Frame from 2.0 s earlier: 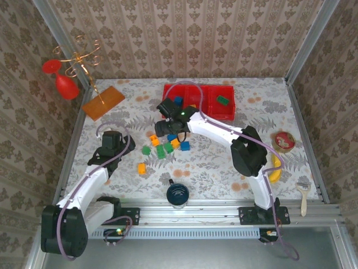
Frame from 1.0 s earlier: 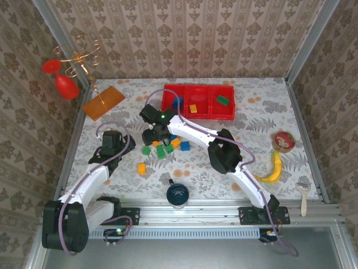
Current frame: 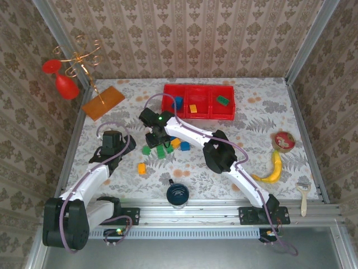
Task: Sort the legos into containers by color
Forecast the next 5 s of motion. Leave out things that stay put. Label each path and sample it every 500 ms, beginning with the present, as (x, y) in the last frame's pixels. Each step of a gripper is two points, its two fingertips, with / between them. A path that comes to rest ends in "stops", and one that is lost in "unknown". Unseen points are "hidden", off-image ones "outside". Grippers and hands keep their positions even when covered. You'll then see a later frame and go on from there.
robot's right gripper: (153, 145)/(160, 141) (155, 144)/(160, 141) (156, 141)/(161, 139) (176, 112)/(182, 111) (199, 101)/(205, 101) (195, 95)/(201, 94) (196, 98)/(202, 96) (194, 99)/(203, 97) (185, 100)/(197, 97) (164, 119)/(178, 114) (149, 138)/(161, 130)

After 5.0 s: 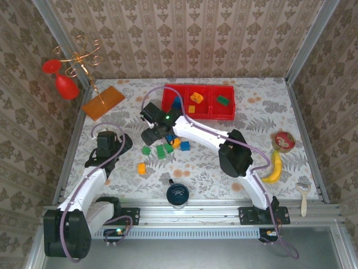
small green lego brick: (146, 150) hidden hidden hidden hidden hidden hidden hidden hidden hidden (222, 109)
robot's left gripper: (109, 150)/(125, 139) (103, 153)/(119, 142) (102, 154)/(118, 142) (103, 154)/(119, 142) (103, 153)/(119, 141) (103, 152)/(119, 140) (104, 152)/(121, 140) (107, 151)/(123, 140) stops
robot's right gripper: (148, 139)/(161, 130) (144, 152)/(154, 142) (143, 154)/(152, 145) (145, 153)/(150, 148) (149, 151)/(153, 147) (169, 121)/(174, 119) (210, 111)/(216, 112) (227, 108)/(233, 109) (224, 102)/(229, 103) (222, 104)/(230, 104) (219, 104)/(229, 104)

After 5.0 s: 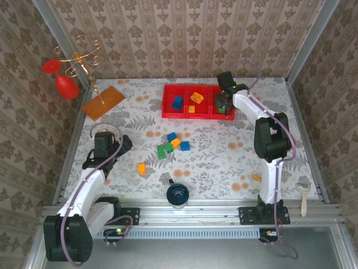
robot's left gripper: (109, 151)/(126, 141) (114, 154)/(132, 145) (125, 158)/(144, 153) (133, 167)/(152, 165) (135, 167)/(150, 165) (138, 167)/(149, 166) (141, 166)/(147, 166) (146, 154)/(152, 154) (162, 125)/(168, 126) (186, 101)/(192, 102) (195, 98)/(200, 100)
robot's right gripper: (220, 104)/(229, 104) (213, 104)/(226, 104) (208, 113)/(228, 114) (210, 116)/(230, 118) (210, 116)/(230, 118) (211, 116)/(231, 118) (211, 116)/(231, 119) (212, 116)/(231, 119) (216, 116)/(236, 120) (222, 116)/(242, 121) (223, 116)/(244, 122)

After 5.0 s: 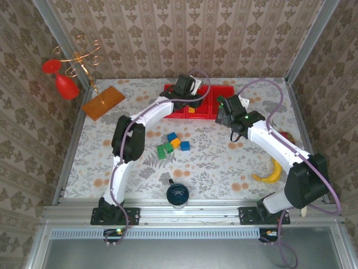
robot's left gripper: (195, 98)/(200, 100) (196, 94)/(204, 98) (185, 95)/(197, 100) (153, 106)/(172, 108) (135, 131)/(154, 129) (131, 139)/(150, 135) (130, 141)/(148, 136) stops
robot's right gripper: (223, 116)/(244, 122) (224, 117)/(245, 123) (223, 119)/(244, 124) (207, 123)/(228, 126) (190, 133)/(209, 133) (185, 141)/(201, 141) (179, 148)/(194, 146) (178, 149)/(193, 147) (183, 148)/(194, 147) (184, 147)/(196, 146) (185, 148)/(197, 147)

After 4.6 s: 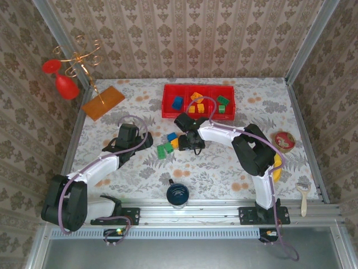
square blue lego brick: hidden hidden hidden (191, 144) (191, 144) hidden hidden hidden hidden (170, 108) hidden
robot's right gripper: (184, 148)/(197, 146) (185, 148)/(197, 146) (187, 148)/(197, 147) (185, 142)/(196, 140) (186, 143)/(196, 141) (188, 144)/(196, 142) (184, 119)/(192, 117) (177, 98)/(185, 96) (173, 99)/(182, 97) (171, 100)/(182, 96) (172, 101)/(186, 98)

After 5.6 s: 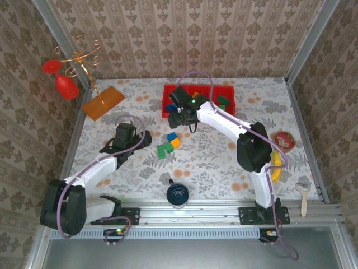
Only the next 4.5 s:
square blue lego brick: (172, 137) (172, 137) (172, 137) (172, 137) hidden (178, 132) hidden hidden (177, 102) (177, 103)
robot's right gripper: (174, 123)/(190, 119) (172, 132)/(187, 128) (169, 134)/(184, 130) (167, 138)/(179, 134) (171, 139)/(179, 136) (176, 136)/(183, 134) (177, 122)/(185, 120) (172, 96)/(180, 95) (172, 97)/(181, 94) (170, 96)/(183, 93)

